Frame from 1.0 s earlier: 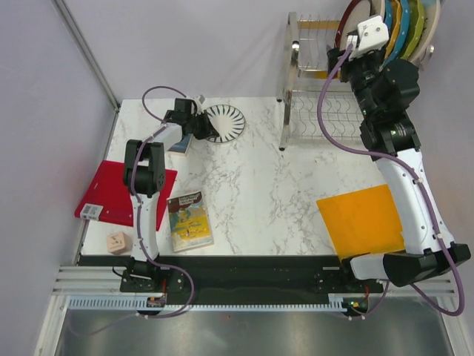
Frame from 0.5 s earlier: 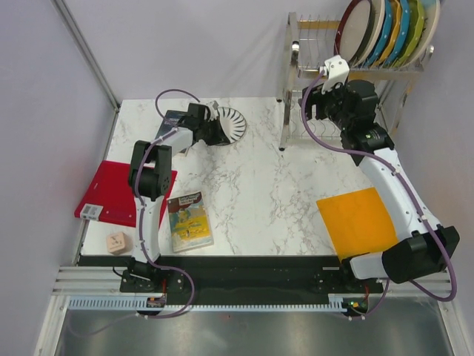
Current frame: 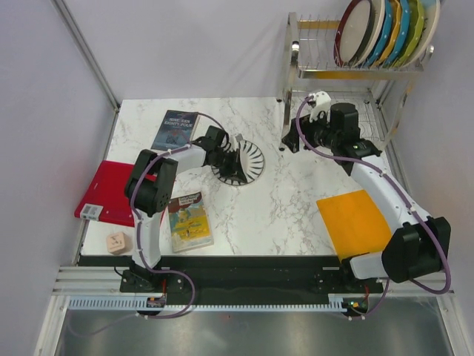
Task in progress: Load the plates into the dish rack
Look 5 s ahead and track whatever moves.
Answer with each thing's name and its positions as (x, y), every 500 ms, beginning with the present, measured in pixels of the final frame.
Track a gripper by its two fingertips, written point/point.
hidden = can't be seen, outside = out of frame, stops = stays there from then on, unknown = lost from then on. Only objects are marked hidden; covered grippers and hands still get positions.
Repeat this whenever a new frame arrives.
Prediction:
white plate with dark blue radial stripes: (238, 162) (249, 185) (251, 190) (251, 190) (252, 190) (255, 188) (257, 188) (258, 190) (270, 165) (282, 54) (321, 9)
robot's left gripper: (246, 182)/(246, 182) (253, 211)/(253, 211) (234, 175)/(243, 176) (214, 183)/(222, 180) (226, 186)/(229, 184) (231, 188)/(231, 188) (233, 188)/(233, 188) (232, 187)/(236, 184) (207, 146)/(215, 145) (210, 141)/(217, 140) (210, 150)/(217, 148)
robot's right gripper: (283, 141)/(302, 133) (279, 169)/(296, 165) (277, 186)/(292, 182) (274, 188)/(287, 188) (269, 184)/(280, 186) (267, 183)/(274, 186) (267, 189)/(269, 190) (269, 191)/(271, 192) (280, 158)/(282, 158) (298, 49)/(301, 46) (328, 7)/(334, 7)

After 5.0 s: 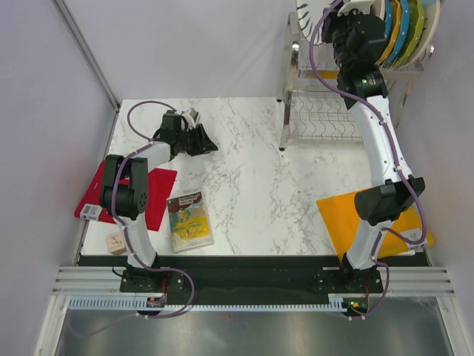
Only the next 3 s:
white plate with dark blue radial stripes: (320, 9) (335, 13) (348, 16) (346, 21) (345, 26) (344, 31) (344, 31)
robot's left gripper: (210, 150)/(217, 148) (212, 147)/(218, 145) (214, 149)/(219, 147) (214, 151)/(220, 148) (215, 152)/(220, 149) (214, 149)/(221, 145) (211, 119)/(226, 119)
robot's right gripper: (326, 8)/(332, 7) (348, 6)/(354, 6) (353, 20)/(358, 19) (349, 29)/(354, 28) (344, 33)/(350, 33) (343, 17)/(374, 13) (331, 89)/(364, 83)

